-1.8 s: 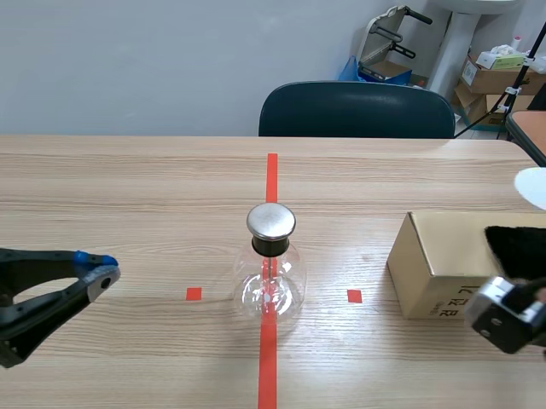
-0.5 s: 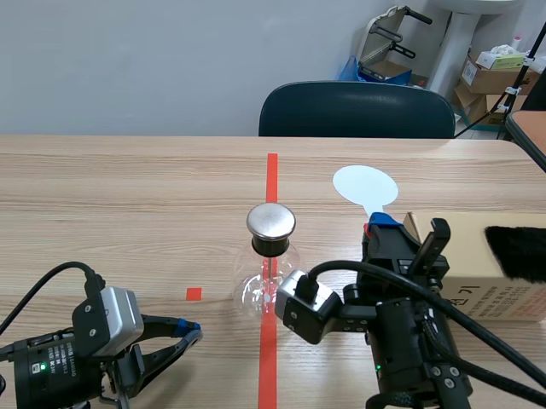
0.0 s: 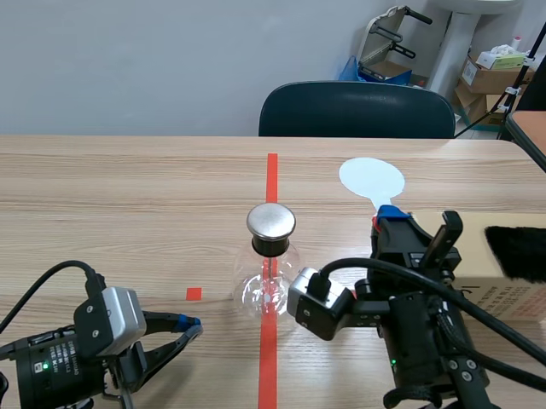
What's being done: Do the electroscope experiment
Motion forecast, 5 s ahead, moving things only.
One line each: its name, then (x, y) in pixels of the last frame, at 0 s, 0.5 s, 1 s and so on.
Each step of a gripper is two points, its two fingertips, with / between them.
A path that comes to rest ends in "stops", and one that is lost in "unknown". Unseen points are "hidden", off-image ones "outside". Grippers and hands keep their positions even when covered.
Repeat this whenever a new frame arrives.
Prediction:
robot's left gripper: (201, 330)/(201, 330) (239, 357)/(239, 357) (245, 306)/(245, 306) (243, 305)/(243, 305) (233, 304)/(233, 304) (228, 307)/(228, 307) stops

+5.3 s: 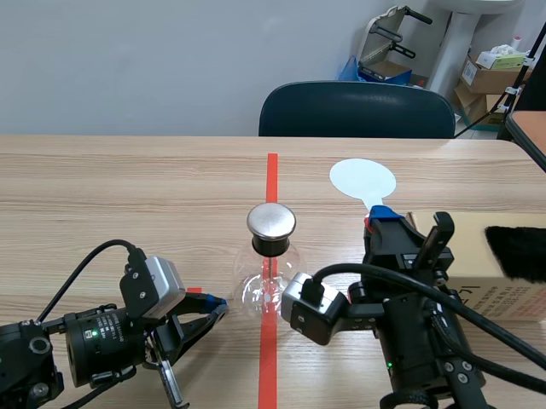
white paddle with red-taped handle: (365, 190) (306, 197) (270, 209) (293, 204) (381, 192) (371, 193) (293, 209) (320, 203) (347, 197) (379, 191) (386, 191)
robot's left gripper: (227, 309)/(227, 309) (210, 311)/(210, 311) (215, 356)/(215, 356) (223, 380)/(223, 380) (236, 338)/(236, 338) (235, 312)/(235, 312) (231, 311)/(231, 311) (224, 306)/(224, 306) stops
robot's right gripper: (375, 222)/(376, 221) (322, 230)/(323, 229) (292, 241)/(292, 240) (313, 237)/(313, 236) (390, 223)/(391, 222) (382, 224)/(382, 223) (313, 242)/(313, 241) (294, 252)/(294, 251) (334, 234)/(334, 233) (394, 223)/(394, 222) (394, 223)/(395, 222)

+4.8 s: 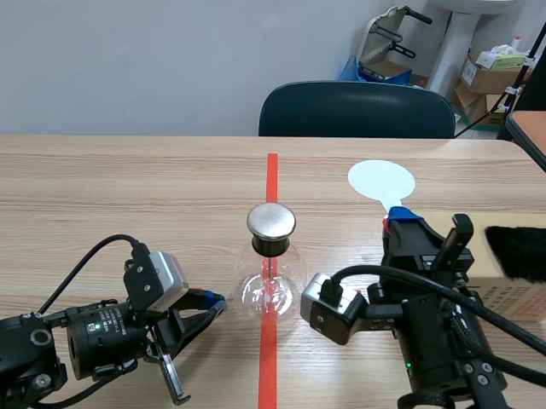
white paddle with red-taped handle: (386, 191) (386, 191) (386, 191) (379, 192) (345, 200) (312, 207) (284, 214) (277, 216) stops
robot's right gripper: (394, 223)/(395, 222) (394, 223)/(395, 222) (394, 223)/(395, 222) (394, 223)/(395, 222) (394, 223)/(395, 222) (350, 229)/(350, 228) (302, 247)/(302, 246) stops

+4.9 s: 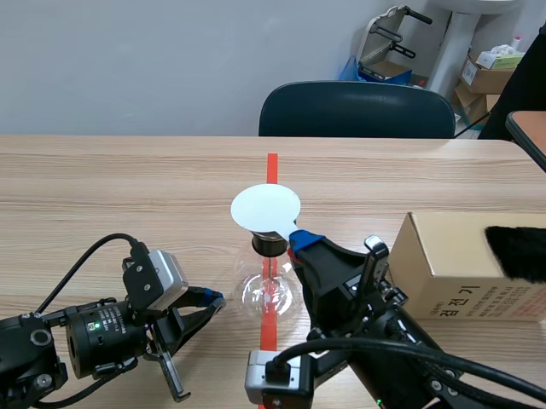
white paddle with red-taped handle: (275, 217) (275, 217) (275, 217) (275, 217) (289, 213) (363, 194) (402, 190) (360, 194) (314, 198) (319, 197) (324, 196)
robot's right gripper: (298, 249)/(298, 248) (298, 249)/(298, 248) (298, 249)/(298, 248) (298, 249)/(298, 248) (299, 249)/(299, 248) (383, 224)/(384, 223) (421, 223)/(422, 222) (368, 226)/(368, 225) (314, 240)/(314, 239) (299, 248)/(299, 247) (341, 229)/(341, 228)

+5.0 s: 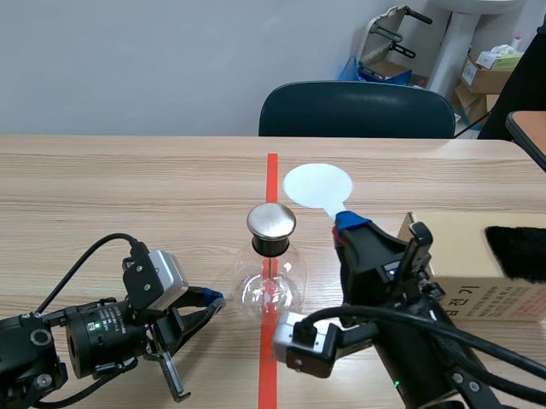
white paddle with red-taped handle: (324, 196) (396, 186) (368, 196) (293, 214) (277, 221) (328, 205) (392, 193) (412, 192) stops
robot's right gripper: (341, 229)/(341, 228) (413, 219)/(414, 218) (381, 227)/(382, 226) (312, 248)/(312, 247) (300, 255)/(300, 254) (341, 236)/(341, 235) (411, 225)/(411, 224) (419, 225)/(419, 224) stops

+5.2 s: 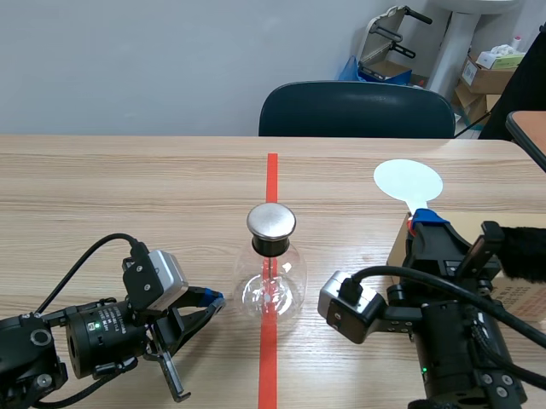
white paddle with red-taped handle: (412, 192) (412, 192) (425, 188) (479, 217) (481, 257) (475, 265) (472, 267) stops
robot's left gripper: (224, 303)/(224, 303) (224, 303)/(224, 303) (224, 302)/(224, 302) (206, 329)/(213, 345) (174, 347)/(178, 383) (145, 320)/(146, 406) (136, 331)/outside stops
robot's right gripper: (419, 225)/(419, 224) (419, 225)/(419, 224) (424, 218)/(425, 217) (494, 259)/(495, 258) (498, 296)/(499, 295) (491, 296)/(491, 295) (486, 304)/(493, 294) (471, 326)/(511, 266) stops

